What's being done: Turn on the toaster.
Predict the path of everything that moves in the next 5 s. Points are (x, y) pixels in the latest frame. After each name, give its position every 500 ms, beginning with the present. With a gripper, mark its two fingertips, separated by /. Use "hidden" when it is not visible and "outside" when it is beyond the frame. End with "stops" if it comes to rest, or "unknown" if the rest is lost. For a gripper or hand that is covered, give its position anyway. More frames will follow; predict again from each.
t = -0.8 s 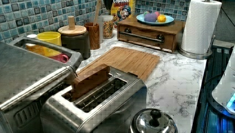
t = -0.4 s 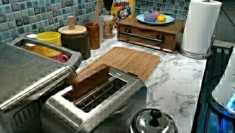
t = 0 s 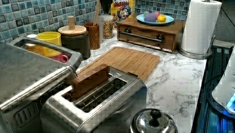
brown bread slice: (91, 83) (91, 83) (91, 83) (91, 83) (91, 83) (91, 83) (91, 83) (91, 83) (91, 83) (91, 86) (91, 91)
black robot gripper: (106, 13)/(105, 12) (112, 22)/(111, 21) (118, 30)/(116, 29) (124, 42)/(122, 41) (130, 55)/(128, 54) (136, 69)/(135, 67) (138, 73)/(136, 72) (136, 72)/(135, 70) (133, 70)/(132, 69) (132, 77)/(131, 76) (133, 85)/(131, 83)

